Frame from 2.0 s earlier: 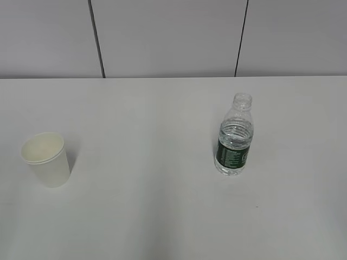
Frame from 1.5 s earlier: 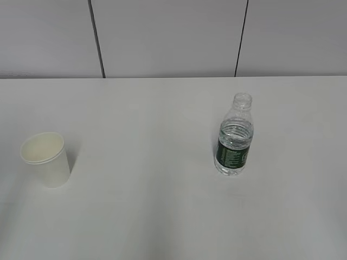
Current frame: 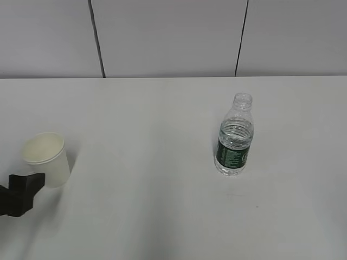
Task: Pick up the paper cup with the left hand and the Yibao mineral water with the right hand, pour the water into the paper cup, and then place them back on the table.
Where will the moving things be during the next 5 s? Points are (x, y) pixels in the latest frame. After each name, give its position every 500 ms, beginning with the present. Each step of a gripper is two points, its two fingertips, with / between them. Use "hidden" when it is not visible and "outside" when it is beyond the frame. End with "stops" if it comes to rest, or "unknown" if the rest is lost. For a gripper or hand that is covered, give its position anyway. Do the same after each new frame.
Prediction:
white paper cup: (47, 160) (47, 160) (47, 160) (48, 159) (49, 159) (54, 157) (62, 152) (79, 150) (111, 151) (114, 143) (109, 140)
robot's left gripper: (2, 172)/(34, 178) (20, 172)/(50, 178) (29, 183)/(61, 190) (39, 162)/(71, 167) (43, 153)/(71, 157) (56, 150)/(78, 155) (60, 143)/(79, 148) (82, 143)/(100, 150) (116, 144)/(133, 154) (119, 137)/(135, 146) (111, 135)/(128, 143)

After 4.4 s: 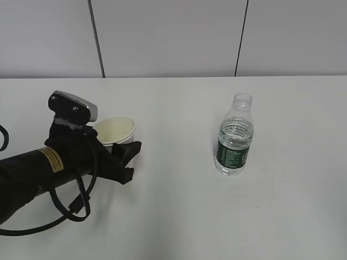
white paper cup: (115, 144) (111, 141) (108, 142) (106, 145) (105, 146) (105, 146) (106, 147) (108, 149) (111, 152) (118, 155) (122, 152)
clear water bottle with green label: (235, 137) (235, 137) (235, 137) (235, 137) (235, 137) (235, 137) (235, 137) (234, 136) (224, 131) (197, 117) (178, 110)
robot's left gripper: (120, 138)/(136, 147) (115, 139)/(132, 148) (106, 135)/(123, 143) (107, 142)/(123, 150) (107, 142)/(123, 149) (107, 142)/(123, 150) (109, 142)/(125, 151) (111, 144)/(127, 153) (114, 145)/(129, 155) (124, 149)/(138, 161) (126, 140)/(141, 150)
robot's right gripper: outside outside outside (275, 144)/(301, 132) (237, 155)/(263, 143) (221, 157)/(246, 146) (215, 148)/(237, 139) (215, 146)/(233, 138) (214, 146)/(231, 137) (189, 132)/(205, 121) (161, 114)/(175, 100)

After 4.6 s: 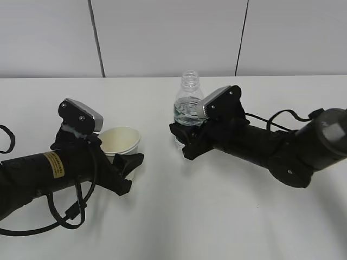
white paper cup: (120, 155) (122, 151) (126, 151) (128, 156) (128, 158) (128, 159) (128, 159) (129, 159) (130, 159) stops
clear water bottle with green label: (189, 113) (173, 109) (163, 108) (164, 109) (166, 108) (167, 107) (166, 105) (166, 103) (164, 101) (162, 99) (162, 99)
robot's left gripper: (124, 148)/(139, 159) (126, 139)/(141, 150) (132, 141)/(146, 154) (133, 147)/(146, 160) (132, 149)/(145, 163) (133, 150)/(146, 164) (135, 149)/(148, 163) (135, 148)/(148, 162) (135, 148)/(148, 163) (137, 150)/(149, 165) (136, 151)/(149, 166)
robot's right gripper: (177, 126)/(192, 115) (158, 115)/(171, 100) (153, 122)/(163, 103) (156, 121)/(161, 98) (161, 116)/(164, 93) (164, 114)/(164, 92) (166, 112)/(165, 90) (165, 106)/(164, 84) (166, 103)/(164, 82) (166, 100)/(163, 79) (166, 98)/(163, 78)

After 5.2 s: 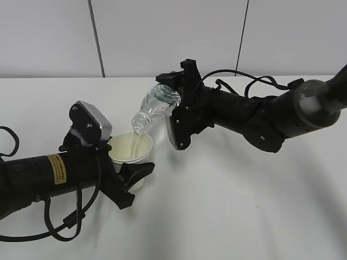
white paper cup: (131, 162) (131, 162) (131, 162) (130, 161) (127, 154) (114, 140) (101, 121) (107, 123) stops
clear water bottle with green label: (162, 99) (162, 98) (162, 98) (162, 96) (164, 90) (176, 84) (210, 87) (218, 86) (220, 86) (226, 88) (232, 99)
robot's left gripper: (137, 152)/(149, 167) (137, 152)/(149, 167) (137, 152)/(149, 167) (136, 152)/(149, 167) (134, 145)/(147, 159) (119, 133)/(134, 143) (104, 116)/(120, 124) (111, 120)/(126, 127) (109, 118)/(129, 126) (98, 135)/(120, 144) (69, 111)/(95, 120)
robot's right gripper: (166, 98)/(163, 77) (166, 97)/(162, 76) (165, 97)/(162, 76) (165, 96)/(162, 76) (162, 95)/(165, 73) (161, 89)/(176, 75) (198, 101)/(216, 94) (203, 99)/(221, 93) (203, 99)/(221, 92) (209, 98)/(227, 92) (217, 110)/(236, 106)

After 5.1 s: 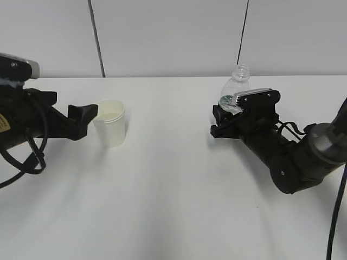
robot's left gripper: (65, 100)/(91, 109) (60, 96)/(88, 105) (63, 103)/(90, 110) (36, 139)/(66, 145) outside/(9, 206) outside outside stops
robot's right gripper: (217, 111)/(236, 107) (218, 114)/(242, 110) (225, 134)/(250, 128) (255, 144)/(283, 133) (310, 176)/(341, 157) outside outside outside outside outside outside

